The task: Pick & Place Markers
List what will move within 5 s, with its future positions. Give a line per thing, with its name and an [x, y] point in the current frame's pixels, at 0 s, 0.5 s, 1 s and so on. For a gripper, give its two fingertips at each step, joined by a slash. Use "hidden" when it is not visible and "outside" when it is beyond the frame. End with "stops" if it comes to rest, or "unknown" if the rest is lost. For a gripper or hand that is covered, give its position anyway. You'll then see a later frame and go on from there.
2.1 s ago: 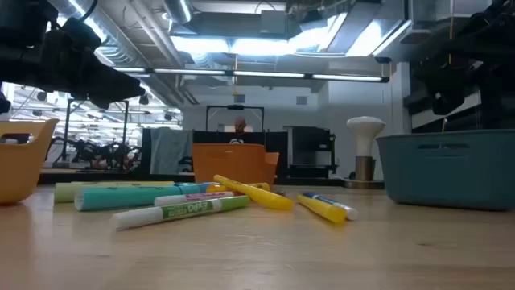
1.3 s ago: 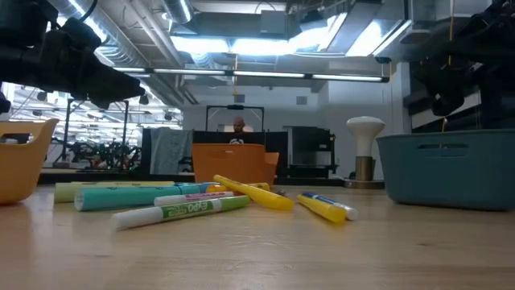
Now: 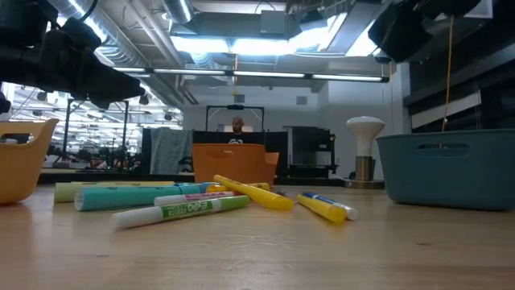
yellow marker: [238, 189] [238, 189] [238, 189] [238, 189] [238, 189] [237, 189] [234, 189] [219, 168] [184, 115] [162, 78] [160, 67]
robot's left gripper: [144, 90]/[139, 85] [144, 90]/[139, 85] [144, 90]/[139, 85] [144, 90]/[139, 85] [144, 90]/[139, 85] [144, 90]/[139, 85] [144, 90]/[139, 85] [144, 90]/[139, 85] [144, 90]/[139, 85] [143, 90]/[138, 80] [143, 82]/[139, 67]
robot's right gripper: [422, 25]/[383, 60] [332, 77]/[305, 97] [264, 111]/[253, 105] [248, 165]/[230, 149] [257, 180]/[242, 171] [253, 198]/[242, 191] [254, 205]/[249, 203] [243, 192]/[240, 190] [199, 128]/[197, 128] [183, 83]/[182, 86] [178, 85]/[181, 87]

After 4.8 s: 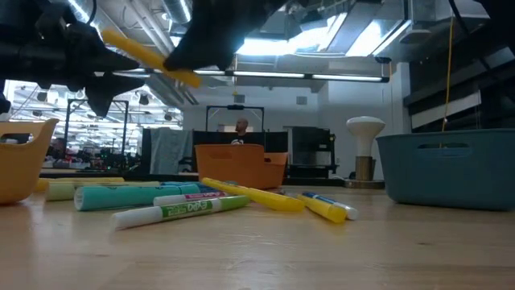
yellow marker: [151, 58] [173, 81] [179, 87] [196, 106] [189, 96] [177, 82] [164, 71] [161, 70] [166, 68] [173, 65] [180, 61]
robot's left gripper: [143, 82]/[138, 67] [143, 83]/[139, 68] [143, 81]/[138, 68] [145, 82]/[141, 70] [159, 70]/[157, 54] [171, 73]/[171, 54] [169, 78]/[169, 58] [173, 76]/[174, 69] [175, 84]/[175, 77] [183, 85]/[182, 82] [194, 66]/[193, 63]
robot's right gripper: [167, 71]/[169, 74] [186, 93]/[188, 94] [189, 96]/[192, 97] [211, 114]/[211, 113] [210, 104]/[207, 100] [194, 92]/[190, 86] [177, 74]/[174, 68] [178, 77]/[174, 70] [186, 74]/[180, 62] [206, 50]/[204, 59] [206, 53]/[211, 63]

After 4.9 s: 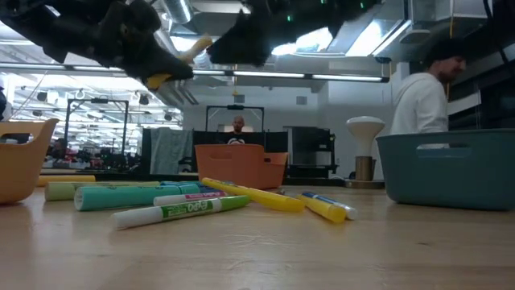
yellow marker: [179, 62] [183, 55] [187, 48] [188, 48] [190, 66] [215, 95] [246, 127] [272, 156] [273, 159] [274, 160] [263, 159]
robot's left gripper: [192, 70]/[191, 68] [197, 54]/[197, 51] [203, 54]/[203, 51] [203, 54]/[203, 51] [204, 56]/[201, 44] [200, 48]/[197, 31] [200, 47]/[197, 30] [210, 33]/[207, 17] [216, 30]/[213, 14] stops
robot's right gripper: [206, 54]/[211, 62] [206, 27]/[212, 39] [202, 14]/[205, 23] [203, 17]/[205, 21] [203, 33]/[205, 37] [212, 72]/[213, 75] [242, 90]/[244, 92] [266, 124]/[268, 125] [272, 132]/[274, 133] [273, 150]/[275, 151] [260, 134]/[262, 135]

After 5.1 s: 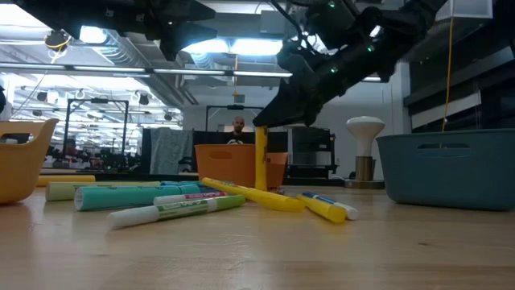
yellow marker: [261, 159] [260, 105] [266, 83] [260, 117] [258, 135] hidden hidden hidden hidden hidden hidden
robot's left gripper: [215, 31]/[213, 15] [213, 32]/[210, 16] [212, 35]/[210, 19] [212, 35]/[210, 19] [212, 35]/[210, 19] [211, 38]/[209, 21] [205, 56]/[199, 40] [191, 85]/[185, 73] [192, 96]/[190, 87] [192, 100]/[194, 91] [182, 114]/[181, 108]
robot's right gripper: [255, 127]/[256, 129] [257, 71]/[258, 75] [264, 55]/[267, 58] [262, 92]/[265, 95] [257, 113]/[261, 117] [250, 104]/[258, 116] [236, 85]/[238, 96] [234, 87]/[228, 91] [226, 147]/[218, 145] [231, 165]/[223, 161] [224, 161]/[218, 156]

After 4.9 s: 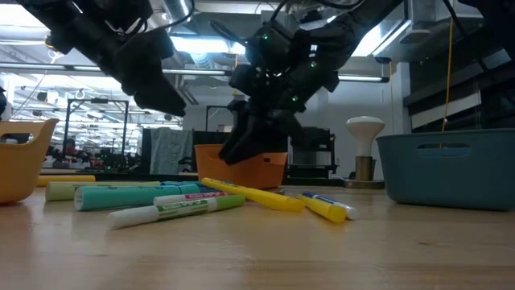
blue marker: [200, 188] [200, 188] [200, 188] [201, 188] [202, 188] [202, 188] [202, 188] [202, 188] [205, 164] [216, 136] [229, 109]
robot's right gripper: [226, 163]/[219, 157] [214, 159]/[208, 153] [208, 182]/[200, 176] [214, 194]/[207, 189] [217, 193]/[214, 192] [220, 199]/[213, 193] [234, 203]/[226, 197] [247, 204]/[243, 202] [234, 173]/[230, 171] [245, 140]/[240, 142] [268, 122]/[263, 126]

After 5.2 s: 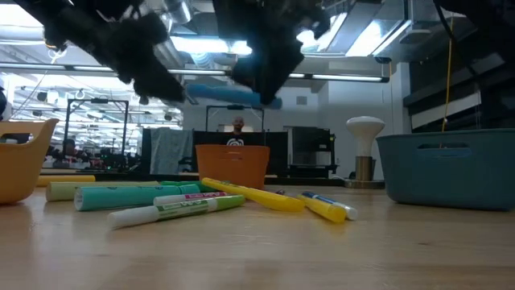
blue marker: [233, 97] [231, 85] [226, 67] [212, 44] [214, 44] [222, 50] [223, 45] [249, 54] [239, 96] [237, 127] [240, 139]
robot's left gripper: [182, 95]/[179, 87] [148, 67]/[143, 58] [131, 72]/[121, 61] [115, 63]/[89, 51] [127, 71]/[108, 62] [133, 77]/[120, 69] stops
robot's right gripper: [261, 104]/[257, 108] [266, 123]/[261, 125] [242, 82]/[240, 85] [221, 60]/[223, 63] [222, 60]/[225, 64] [224, 61]/[228, 65] [223, 55]/[227, 60] [245, 71]/[250, 74] [238, 107]/[243, 109] [239, 137]/[244, 138] [242, 143]/[249, 145]

